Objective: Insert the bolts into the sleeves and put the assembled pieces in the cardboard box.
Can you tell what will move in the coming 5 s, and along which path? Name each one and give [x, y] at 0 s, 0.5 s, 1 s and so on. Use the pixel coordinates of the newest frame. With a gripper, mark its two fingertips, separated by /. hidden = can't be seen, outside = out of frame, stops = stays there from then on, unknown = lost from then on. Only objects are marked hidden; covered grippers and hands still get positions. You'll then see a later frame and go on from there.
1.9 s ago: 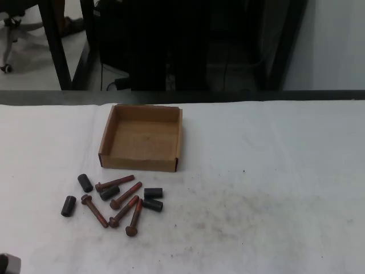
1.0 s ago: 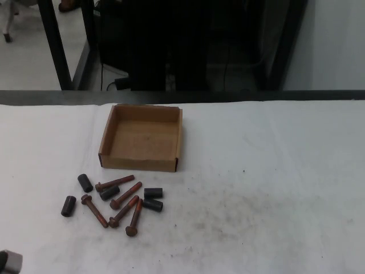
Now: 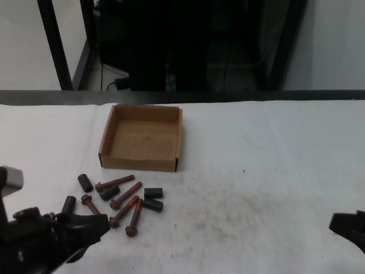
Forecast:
left gripper: [108, 223]/[83, 248] [108, 212]/[85, 231] [107, 201]/[87, 215] [101, 193]/[83, 205] [98, 189]/[80, 201] [99, 190]/[80, 202] [99, 190]/[80, 202] [93, 187]/[74, 199] [82, 182]/[62, 193] [75, 182]/[55, 188] [76, 180]/[55, 187]
right gripper: [331, 221]/[336, 227] [313, 212]/[318, 217] [294, 203]/[300, 207] [253, 195]/[262, 192] [194, 198]/[202, 186] [149, 211]/[154, 194] [152, 215]/[155, 198] [149, 217]/[152, 200] [149, 215]/[152, 198] [151, 203]/[153, 187] [150, 200]/[152, 185]

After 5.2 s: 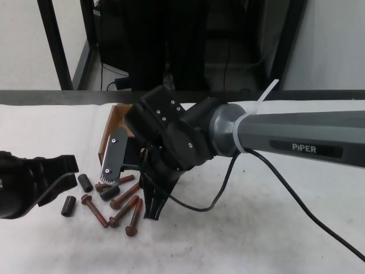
black sleeve: hidden hidden hidden hidden hidden [237, 205] [282, 209] [295, 217] stops
left gripper: [76, 180]/[55, 187] [76, 177]/[55, 184] [76, 177]/[55, 184] [76, 177]/[55, 184] [82, 181]/[60, 193] [95, 195]/[68, 213] [102, 205]/[72, 221] [102, 196]/[74, 214] [92, 192]/[63, 211] [100, 202]/[72, 223] [104, 204]/[81, 222]
right gripper: [149, 199]/[152, 184] [151, 206]/[152, 191] [150, 205]/[151, 193] [151, 201]/[152, 191] [177, 200]/[179, 191] [236, 213]/[239, 201] [280, 219]/[284, 205] [293, 228]/[298, 214] stops

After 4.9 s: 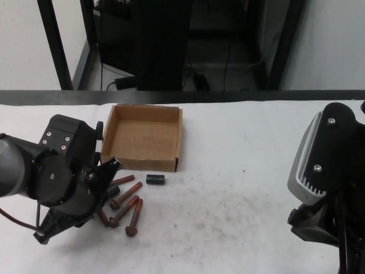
black sleeve: [295, 217] [302, 217] [310, 216] [304, 212] [245, 196] [186, 180] [160, 164] [156, 149] [153, 133] [154, 126] [159, 123]
black sleeve: [109, 193] hidden hidden hidden hidden [119, 196] stops
rusty bolt: [98, 210] [102, 215] [107, 220] [113, 215] [127, 165] [140, 115] [147, 93] [148, 91] [149, 88] stops
rusty bolt: [123, 212] [126, 212] [129, 212] stops
left gripper: [103, 203]/[79, 223] [107, 208]/[89, 222] [110, 213]/[98, 221] [116, 207]/[109, 210] [132, 155]/[125, 159] [148, 103]/[141, 108] [155, 82]/[148, 87] [156, 80]/[149, 85] [157, 78]/[151, 83] stops
right gripper: [293, 228]/[298, 214] [301, 228]/[305, 213] [308, 227]/[313, 212] [302, 223]/[307, 208] [242, 205]/[246, 192] [181, 187]/[185, 177] [155, 171]/[159, 161] [151, 155]/[155, 146] [147, 139]/[152, 130] [148, 131]/[153, 122] [153, 128]/[158, 119]

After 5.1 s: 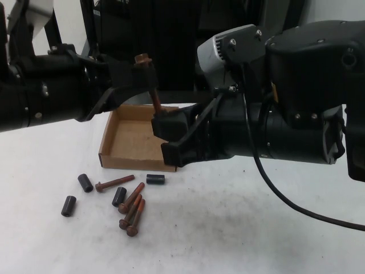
black sleeve: [160, 123] [158, 121] [156, 119] [154, 116] [155, 111] [159, 112] [163, 117] [154, 123] [142, 139] [148, 145] [148, 145]
rusty bolt: [152, 87] [153, 92] [153, 98] [154, 101] [158, 108] [164, 123] [167, 126] [156, 128] [143, 142] [149, 147] [149, 147]
left gripper: [156, 77]/[150, 82] [158, 82]/[152, 87] [160, 88]/[153, 93] [164, 90]/[151, 97] [171, 80]/[145, 93] [163, 61]/[131, 79] [121, 66]/[91, 84] [73, 88]/[44, 103] [52, 88]/[26, 105] [52, 90]/[26, 106] [59, 109]/[30, 124]
right gripper: [153, 128]/[159, 119] [152, 125]/[157, 117] [150, 123]/[155, 115] [148, 120]/[153, 112] [148, 115]/[153, 107] [152, 116]/[157, 108] [155, 121]/[162, 113] [145, 124]/[155, 119] [134, 135]/[146, 131] [139, 136]/[153, 130] [178, 133]/[196, 124]

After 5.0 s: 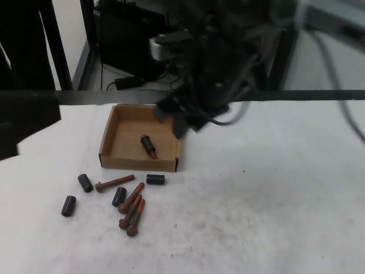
left gripper: [59, 109]/[30, 124] [75, 120]/[42, 137] [80, 123]/[46, 141] [82, 124]/[47, 142] stops
right gripper: [178, 133]/[196, 124] [277, 204]/[293, 202] [264, 210]/[278, 202] [224, 200]/[236, 184] [171, 182]/[176, 164] [154, 194]/[156, 176] [152, 191]/[154, 175] [145, 189]/[148, 174] [148, 189]/[150, 175] [151, 188]/[153, 176] [153, 188]/[154, 177]

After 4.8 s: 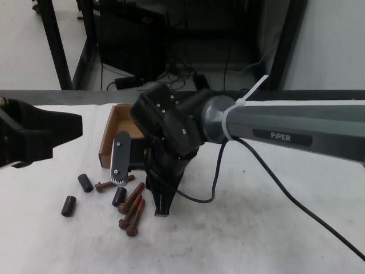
black sleeve: hidden hidden hidden [179, 138] [233, 168] [272, 181] [274, 181] stops
left gripper: [82, 126]/[47, 144] [82, 126]/[47, 144] [82, 126]/[47, 144] [78, 125]/[45, 143] [77, 131]/[51, 150] [113, 164]/[89, 186] [110, 168]/[93, 190] [107, 172]/[96, 193] [108, 175]/[101, 195] [105, 178]/[100, 198] [111, 181]/[107, 202]
right gripper: [153, 188]/[154, 177] [154, 187]/[155, 176] [158, 173]/[160, 163] [177, 145]/[180, 134] [231, 178]/[235, 164] [270, 193]/[276, 177] [272, 192]/[277, 177] stops

